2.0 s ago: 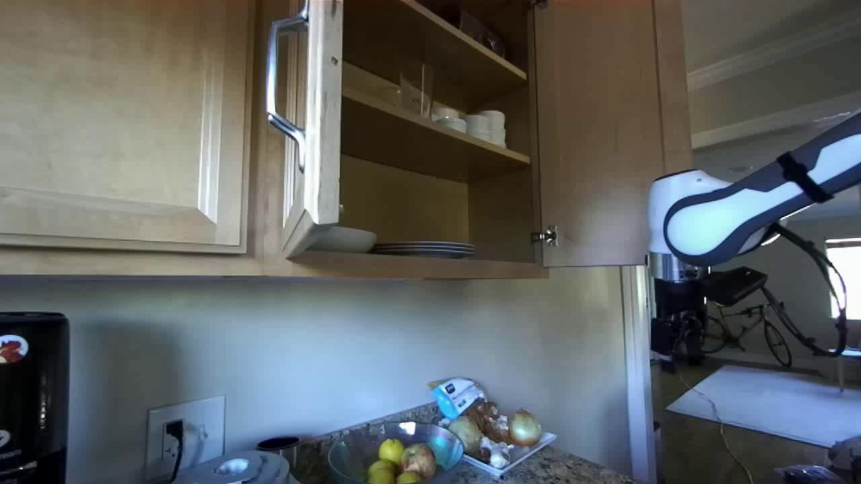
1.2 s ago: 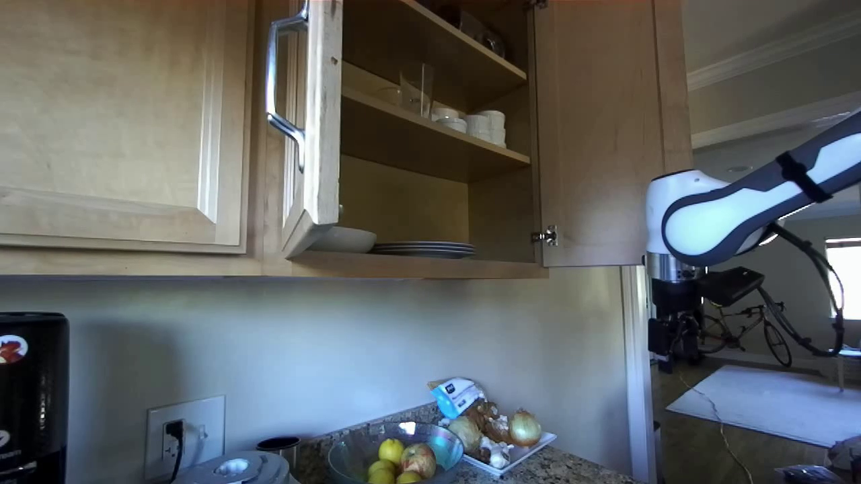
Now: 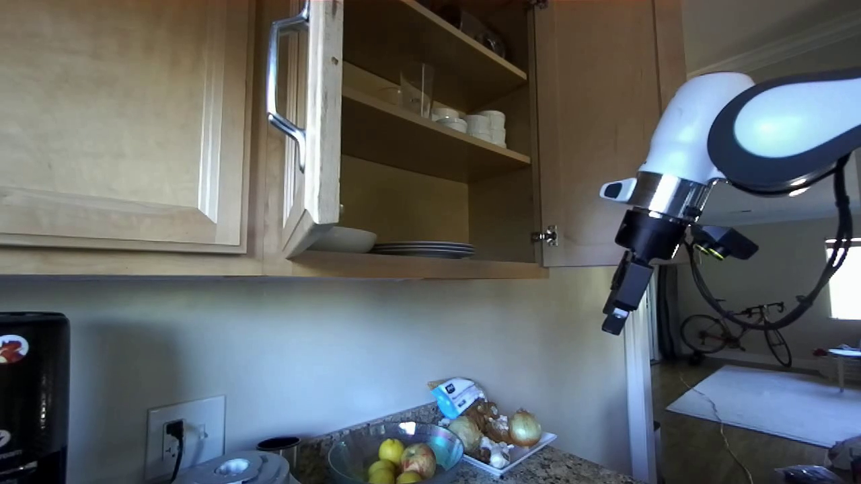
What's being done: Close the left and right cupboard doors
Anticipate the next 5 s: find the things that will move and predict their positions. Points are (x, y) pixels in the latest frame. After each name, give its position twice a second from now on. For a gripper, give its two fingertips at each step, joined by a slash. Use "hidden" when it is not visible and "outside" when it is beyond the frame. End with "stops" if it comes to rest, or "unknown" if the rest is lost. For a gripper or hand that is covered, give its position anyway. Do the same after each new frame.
wooden cupboard door with metal handle, left-hinged: (311, 118) (311, 118) (311, 118) (311, 118) (311, 118) (311, 118) (311, 118) (310, 118) (310, 118) (311, 118) (334, 120)
gripper: (609, 314)/(610, 331) (601, 313)/(606, 330) (575, 291)/(578, 307) (506, 240)/(507, 255) (445, 199)/(444, 201) (406, 180)/(398, 161) (395, 190)/(392, 165) (386, 178)/(390, 124) (345, 124)/(329, 45) (332, 123)/(295, 66) (358, 137)/(318, 99)

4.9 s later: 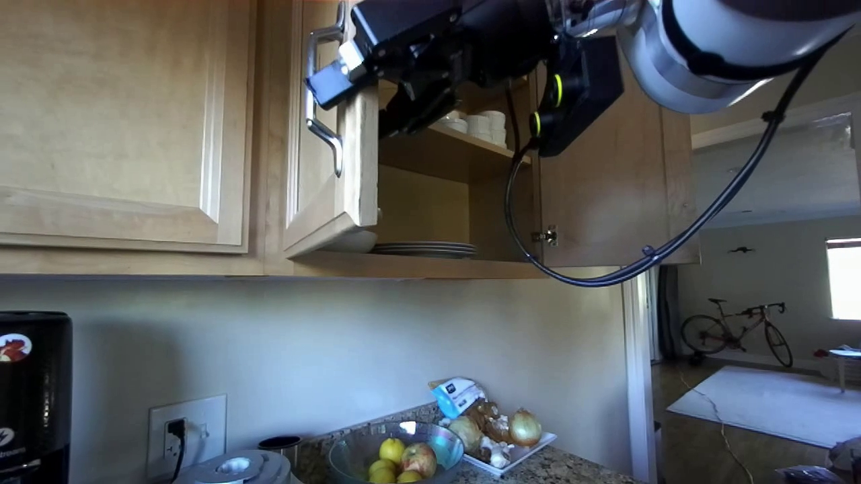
wooden cupboard door with metal handle, left-hinged: (330, 120) (363, 121) (402, 125) (401, 127) (399, 129) (396, 129) (395, 129) (393, 129) (391, 129) stops
gripper: (354, 137)/(313, 97) (409, 146)/(380, 120) (483, 164)/(461, 154) (522, 194)/(493, 198) (534, 218)/(502, 226) (548, 236)/(518, 249) (548, 258)/(518, 271) (547, 257)/(518, 270) (548, 257)/(518, 270) (579, 259)/(549, 271) (629, 239)/(596, 247)

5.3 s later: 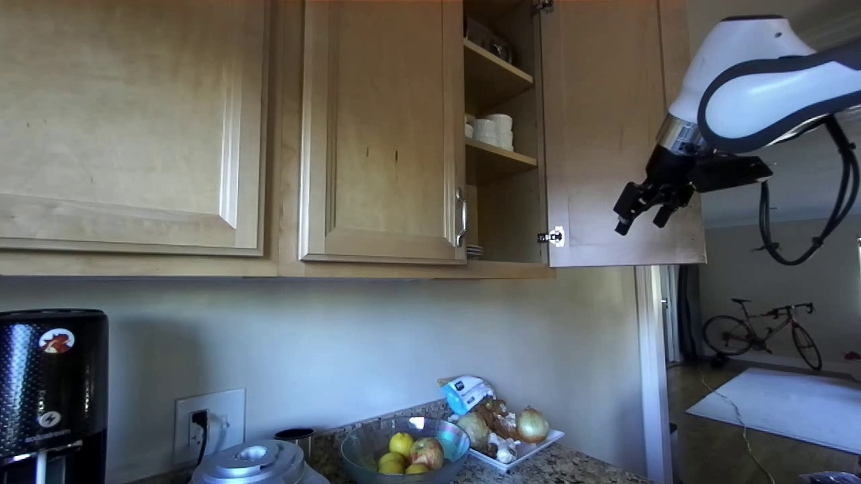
gripper: (656, 224)/(622, 231) (700, 210)/(663, 220) (723, 202)/(685, 212) (727, 202)/(689, 212) (750, 204)/(714, 214) (739, 208)/(708, 217) (734, 208)/(707, 215) (724, 210)/(700, 215) (705, 209)/(685, 213) (702, 209)/(684, 213) (695, 210)/(680, 214)

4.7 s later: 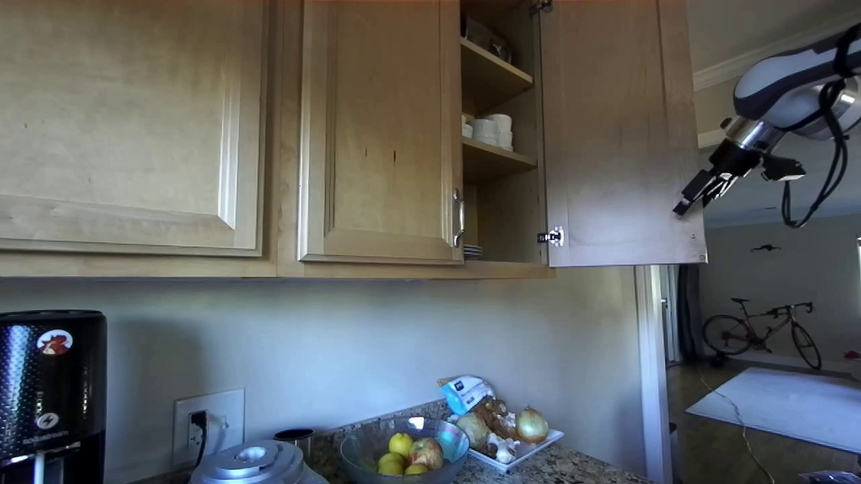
wooden cupboard door with metal handle, right-hinged: (622, 132) (620, 132) (597, 131) (571, 131) (548, 130) (535, 130) (532, 130) (528, 131) (525, 131) (518, 132) (513, 132)
gripper: (697, 210)/(680, 213) (695, 209)/(681, 213) (674, 207)/(670, 209) (613, 194)/(619, 195) (618, 191)/(621, 194) (634, 218)/(631, 226) (617, 251)/(609, 261) (587, 244)/(576, 252) (547, 245)/(542, 248) (517, 240)/(516, 240) (514, 237)/(512, 237)

